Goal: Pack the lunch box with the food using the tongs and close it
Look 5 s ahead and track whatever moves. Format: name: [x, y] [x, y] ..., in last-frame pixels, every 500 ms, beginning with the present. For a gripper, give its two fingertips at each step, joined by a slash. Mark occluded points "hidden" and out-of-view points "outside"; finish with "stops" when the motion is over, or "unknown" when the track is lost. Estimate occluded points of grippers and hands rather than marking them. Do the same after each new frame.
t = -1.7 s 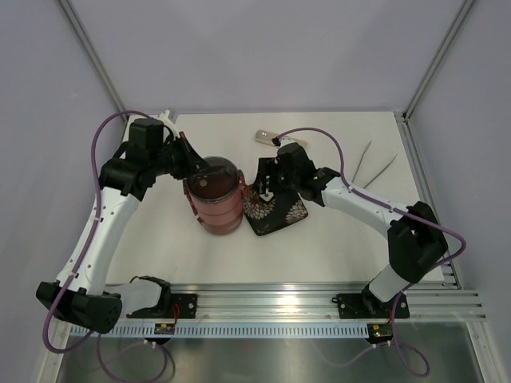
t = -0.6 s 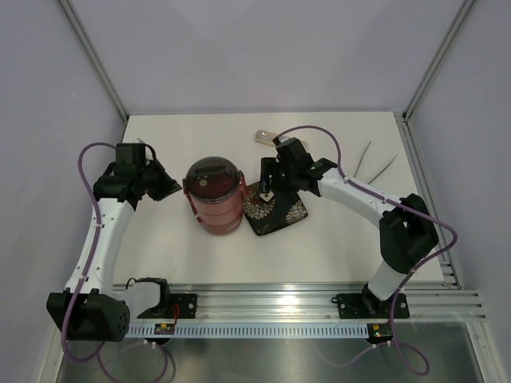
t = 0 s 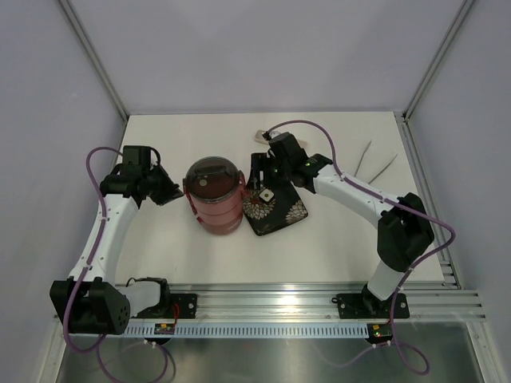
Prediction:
robot's left gripper: [181, 193]/[181, 193] [181, 194]/[181, 194] [181, 194]/[181, 194] [174, 190]/[174, 190] [173, 190]/[173, 190] [172, 190]/[172, 190] [172, 189]/[172, 189] [171, 189]/[171, 189] [171, 189]/[171, 189] [171, 195]/[171, 195] [174, 202]/[174, 202]
robot's right gripper: [248, 186]/[266, 185] [243, 187]/[260, 185] [255, 184]/[272, 183] [249, 201]/[266, 196] [244, 196]/[261, 192] [245, 191]/[262, 189] [254, 182]/[272, 181] [243, 182]/[260, 181] [242, 185]/[259, 183] [258, 187]/[258, 187] [235, 188]/[235, 188]

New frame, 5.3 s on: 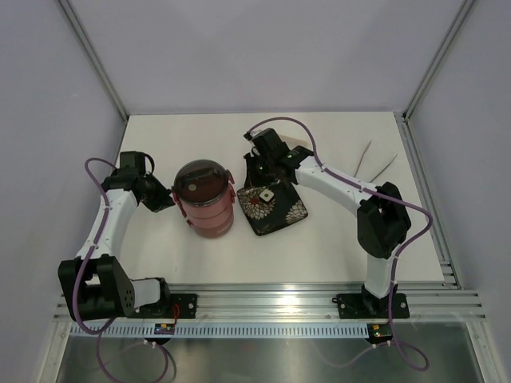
robot's left gripper: [173, 203]/[173, 203] [163, 205]/[167, 201] [166, 214]/[178, 204] [170, 205]/[180, 197] [173, 198]/[181, 191] [172, 196]/[180, 189] [172, 197]/[180, 190] [172, 196]/[180, 189] [171, 195]/[179, 188] [163, 195]/[170, 186] [175, 192]/[181, 187]
robot's right gripper: [246, 186]/[246, 186] [258, 182]/[258, 182] [266, 181]/[267, 181] [266, 181]/[267, 181] [266, 181]/[267, 181] [262, 171]/[265, 171] [227, 165]/[239, 153] [215, 171]/[225, 158] [210, 178]/[219, 166] stops

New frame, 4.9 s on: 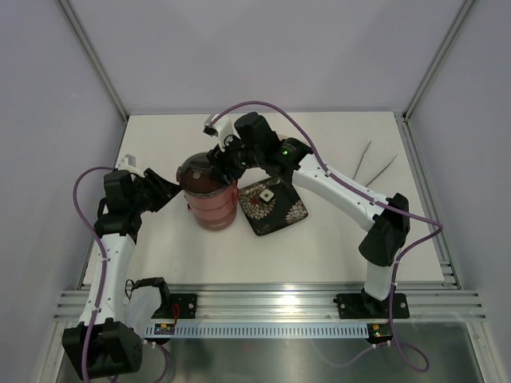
robot's left gripper: [173, 193]/[180, 186] [176, 191]/[182, 187] [175, 187]/[181, 182] [171, 187]/[179, 178] [173, 187]/[182, 179] [182, 192]/[191, 186] [183, 191]/[191, 185] [180, 186]/[188, 179] [180, 186]/[187, 179] [179, 186]/[187, 179] [170, 190]/[177, 183]
robot's right gripper: [212, 178]/[220, 166] [212, 178]/[221, 166] [213, 178]/[221, 166] [213, 178]/[221, 166] [213, 179]/[221, 166] [219, 178]/[229, 165] [220, 179]/[229, 165] [220, 180]/[229, 166] [220, 180]/[229, 166] [220, 180]/[229, 166] [227, 184]/[241, 166]

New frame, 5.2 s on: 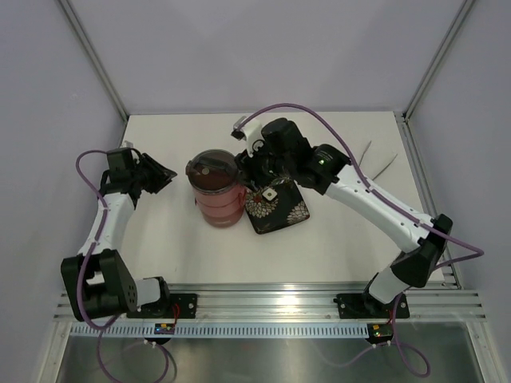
red stacked lunch box: [217, 191] [217, 191] [217, 191] [208, 188] [203, 186] [202, 185] [201, 186] [202, 188] [205, 187] [205, 187] [212, 186]
dark transparent lunch box lid: [214, 170] [214, 170] [214, 170] [205, 167] [199, 165] [198, 165] [197, 165] [198, 167] [201, 166] [201, 166] [208, 165]
robot's left gripper: [170, 179]/[175, 173] [192, 157]/[193, 156] [198, 155]/[199, 153] [195, 158]/[196, 156] [182, 166]/[183, 165] [182, 173]/[183, 172] [181, 178]/[182, 177] [180, 191]/[181, 190] [184, 211]/[185, 210] [164, 208]/[173, 199] [179, 202]/[180, 201]
robot's right gripper: [240, 182]/[250, 171] [249, 208]/[249, 208] [256, 200]/[256, 200] [245, 198]/[245, 198] [240, 168]/[241, 168] [240, 196]/[247, 196] [232, 191]/[240, 190] [229, 181]/[237, 182] [239, 181]/[248, 182] [246, 189]/[259, 189] [236, 203]/[248, 199]

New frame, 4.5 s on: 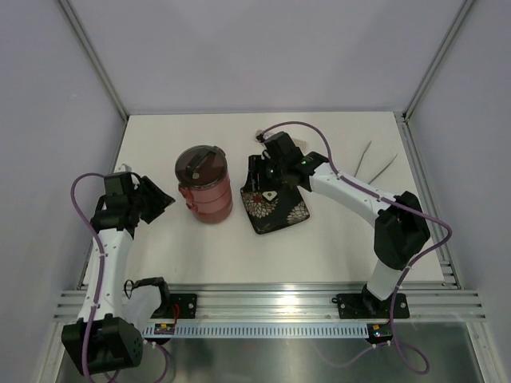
red stacked lunch box: [205, 187] [212, 186] [218, 185] [218, 185] [218, 185] [218, 185] [218, 185] [219, 184] [220, 184] [217, 183] [211, 180]
dark transparent lunch box lid: [201, 166] [209, 165] [215, 164] [215, 164] [215, 164] [215, 164] [215, 164] [216, 162] [217, 162] [215, 161] [208, 158]
robot's left gripper: [164, 208]/[173, 199] [181, 201]/[181, 200] [197, 208]/[198, 207] [181, 220]/[199, 208] [183, 215]/[209, 216] [195, 206]/[220, 216] [198, 206]/[223, 216] [202, 202]/[223, 211] [206, 204]/[217, 209] [200, 202]/[224, 213] [200, 201]/[225, 212]
robot's right gripper: [245, 191]/[257, 190] [236, 203]/[248, 199] [244, 196]/[256, 193] [254, 191]/[269, 190] [261, 192]/[277, 191] [262, 194]/[279, 193] [263, 194]/[279, 193] [262, 194]/[279, 192] [262, 193]/[279, 191] [259, 197]/[276, 195] [251, 211]/[253, 210]

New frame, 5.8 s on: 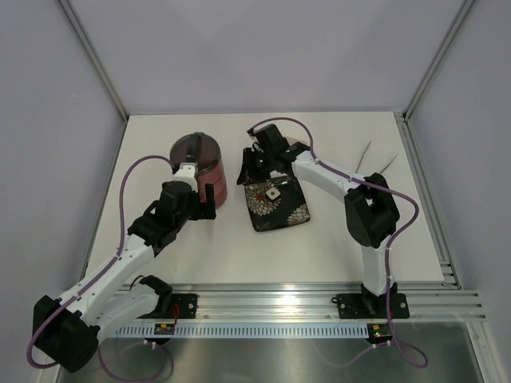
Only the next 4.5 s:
robot's left gripper: [186, 201]/[214, 203] [186, 203]/[215, 201] [190, 199]/[217, 199] [192, 197]/[217, 196] [193, 196]/[219, 196] [193, 195]/[220, 195] [196, 195]/[221, 195] [199, 195]/[218, 195] [200, 195]/[217, 195] [191, 201]/[219, 202]
robot's right gripper: [238, 183]/[243, 183] [248, 183]/[256, 183] [248, 184]/[257, 184] [249, 187]/[258, 187] [250, 186]/[259, 186] [250, 186]/[259, 186] [251, 189]/[260, 189] stops

